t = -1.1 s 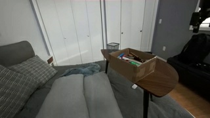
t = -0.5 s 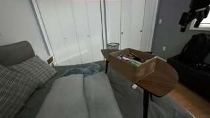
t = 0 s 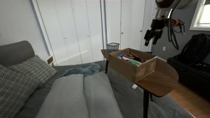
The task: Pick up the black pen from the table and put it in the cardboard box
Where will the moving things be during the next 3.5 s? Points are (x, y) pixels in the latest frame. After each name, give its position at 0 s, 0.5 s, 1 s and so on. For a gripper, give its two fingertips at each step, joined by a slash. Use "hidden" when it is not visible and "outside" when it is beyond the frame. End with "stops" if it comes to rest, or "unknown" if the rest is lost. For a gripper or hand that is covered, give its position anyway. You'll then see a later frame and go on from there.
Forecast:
gripper: (154, 44)/(146, 46) (154, 51)/(147, 52) (151, 53)/(143, 53) (147, 59)/(141, 58) (147, 61)/(144, 61) (148, 62)/(147, 62) (152, 50)/(151, 50) (140, 42)/(140, 42)

